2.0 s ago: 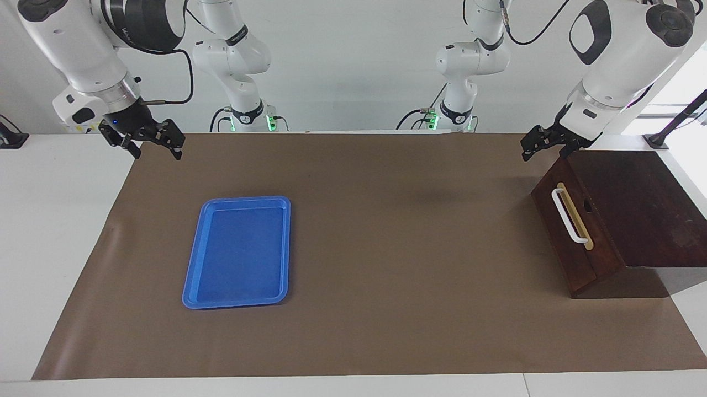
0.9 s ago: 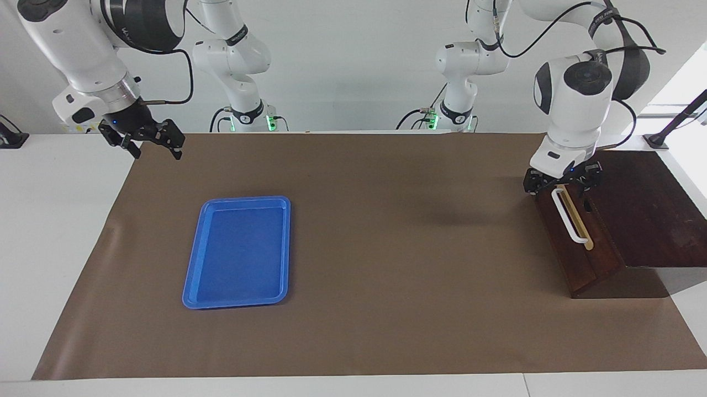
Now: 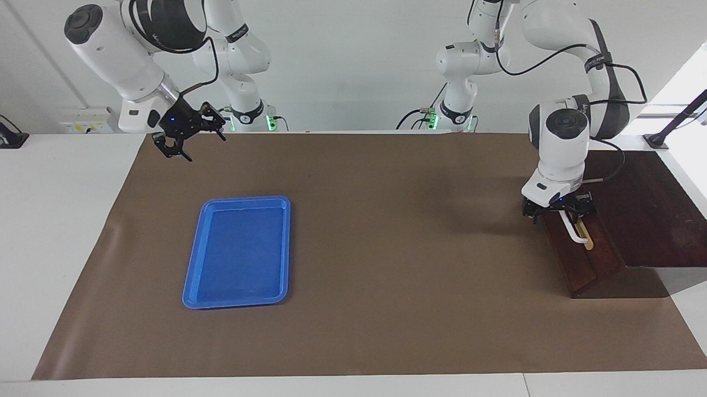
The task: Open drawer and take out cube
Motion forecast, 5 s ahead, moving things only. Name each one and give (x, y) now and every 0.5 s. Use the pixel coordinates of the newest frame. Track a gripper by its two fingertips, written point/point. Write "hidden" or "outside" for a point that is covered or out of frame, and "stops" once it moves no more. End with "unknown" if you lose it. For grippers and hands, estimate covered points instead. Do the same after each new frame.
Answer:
yellow cube: hidden (590, 208) (571, 208) (553, 208) stops
wooden drawer with white handle: (621, 222) (604, 221) (578, 220) (560, 221) stops
robot's left gripper: (539, 221)/(576, 219) (522, 224)/(558, 222) (490, 226)/(524, 223) (472, 225)/(505, 221) (465, 220)/(498, 214) (523, 211)/(549, 193) (561, 215)/(566, 188) (570, 217)/(570, 191) (572, 222)/(566, 196) (566, 220)/(561, 204) (576, 215)/(570, 199)
robot's right gripper: (190, 158)/(221, 140) (245, 165)/(264, 137) (297, 155)/(301, 125) (326, 174)/(322, 146) (337, 177)/(331, 152) (351, 170)/(344, 146) (366, 181)/(358, 156) (369, 181)/(360, 156) (376, 179)/(367, 154) (382, 180)/(374, 155) (382, 180)/(374, 155)

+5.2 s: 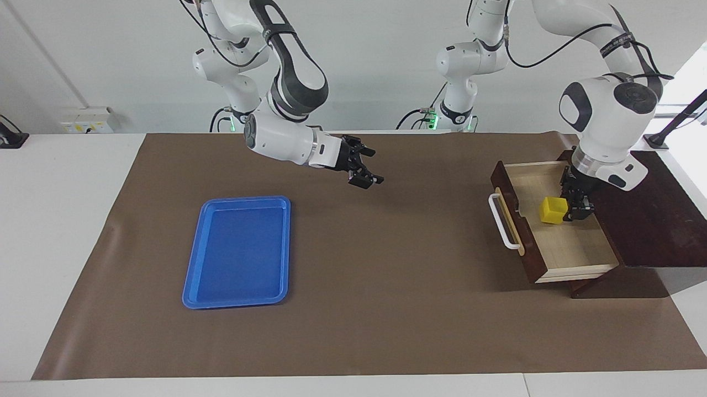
yellow cube: (553, 210) (488, 192) (426, 179) (419, 175) (417, 173) (415, 172) (413, 171) (414, 171) (415, 171) (408, 175) (386, 187)
robot's left gripper: (580, 206)/(575, 189) (507, 200)/(501, 183) (440, 187)/(435, 172) (435, 182)/(429, 167) (435, 182)/(429, 167) (429, 180)/(423, 165) (428, 180)/(423, 165) (428, 180)/(423, 165) (437, 185)/(428, 160) (481, 210)/(471, 184) (520, 231)/(510, 206)
robot's right gripper: (382, 181)/(375, 156) (388, 179)/(380, 154) (398, 179)/(390, 154) (405, 185)/(396, 161) (410, 185)/(402, 160) (416, 184)/(408, 158) (418, 182)/(412, 164) (417, 182)/(413, 167) (419, 181)/(414, 166) (415, 184)/(411, 168) (373, 207)/(371, 189)

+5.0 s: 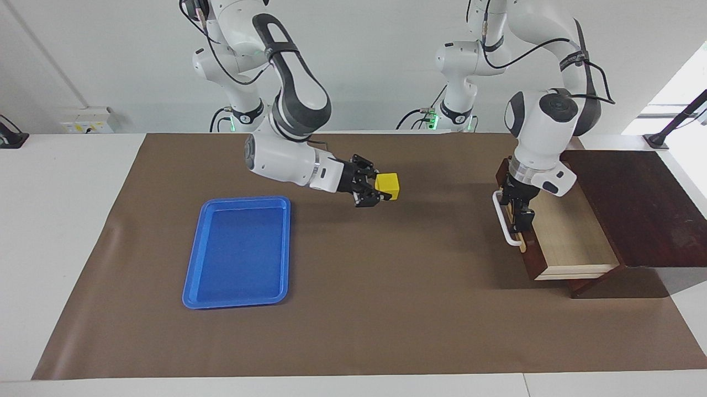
yellow cube: (387, 186) (325, 215) (256, 242) (257, 256) (264, 260) stops
wooden drawer with white handle: (561, 219) (580, 218) (620, 221) stops
robot's left gripper: (520, 231)/(510, 206) (574, 230)/(562, 205) (583, 227)/(572, 201) (557, 190)/(563, 165) (528, 163)/(557, 151) (528, 157)/(562, 150) stops
robot's right gripper: (374, 206)/(372, 189) (286, 239)/(289, 221) (255, 253)/(258, 236) (257, 267)/(260, 250) (269, 270)/(269, 253) (270, 271)/(270, 254) (266, 276)/(267, 247) (259, 257)/(263, 225) (236, 210)/(247, 174) (201, 177)/(228, 147) (160, 151)/(200, 140)

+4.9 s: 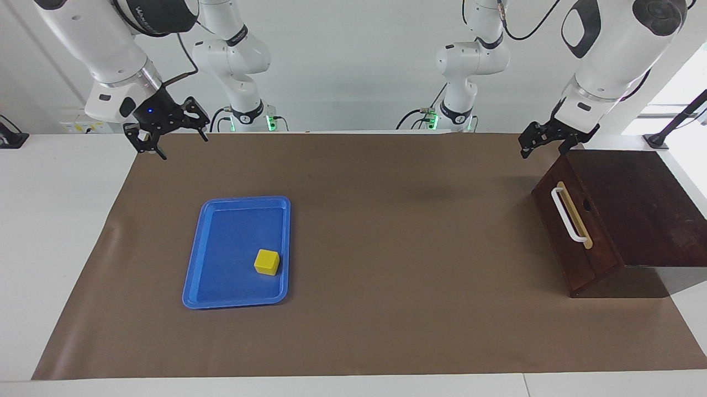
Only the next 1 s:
robot's right gripper: (167, 157)/(204, 140) (155, 143)/(195, 142) (151, 151)/(191, 150)

